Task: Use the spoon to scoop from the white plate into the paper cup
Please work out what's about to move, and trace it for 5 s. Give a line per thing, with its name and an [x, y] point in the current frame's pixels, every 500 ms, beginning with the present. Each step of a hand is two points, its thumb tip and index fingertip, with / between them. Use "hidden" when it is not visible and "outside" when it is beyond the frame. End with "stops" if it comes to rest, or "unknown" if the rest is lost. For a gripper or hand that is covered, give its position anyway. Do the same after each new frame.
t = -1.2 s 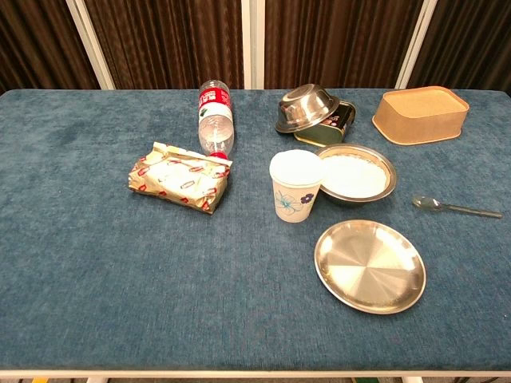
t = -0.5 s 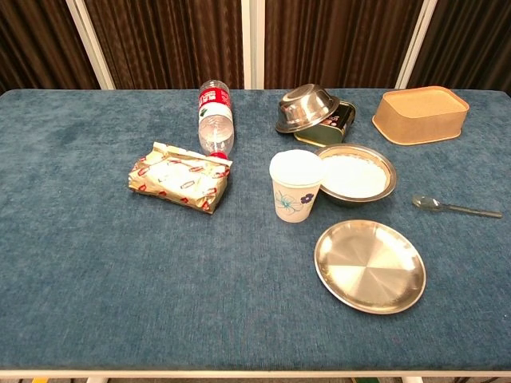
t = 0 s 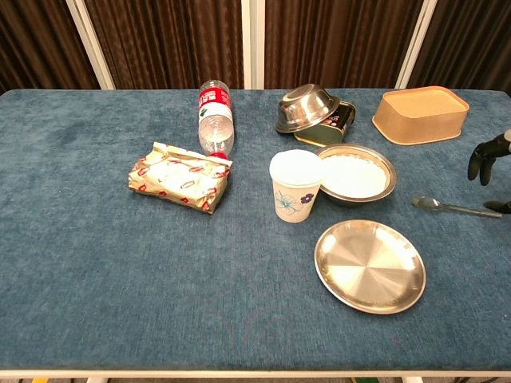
clear plastic spoon: [452, 207] [452, 207] [451, 207] [451, 205] [458, 199] [446, 139] [381, 158] [365, 162] [374, 153] [366, 136] [338, 136]
white and black robot hand: [485, 205]/[472, 178] [473, 214]/[464, 197] [467, 216]/[461, 203] [466, 214]/[460, 204] [473, 204]/[465, 197] [465, 138]/[453, 133] [399, 151]/[386, 148] [379, 155]/[368, 153] [393, 148]/[382, 145] [385, 133]/[375, 129] [356, 129]/[346, 125]

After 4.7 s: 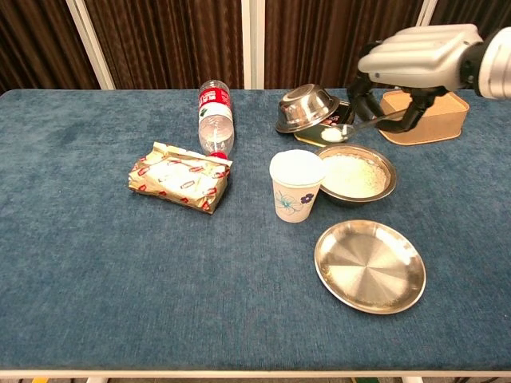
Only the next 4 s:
clear plastic spoon: [359, 127] [325, 142] [308, 147] [308, 138] [316, 133] [349, 160] [372, 209] [365, 250] [363, 263]
white and black robot hand: [378, 124]/[368, 120] [341, 132]/[331, 129] [323, 132]/[312, 129] [323, 124]/[312, 121] [334, 120]/[323, 117] [368, 155]/[357, 149] [389, 211]/[378, 203] [383, 247]/[356, 225] outside

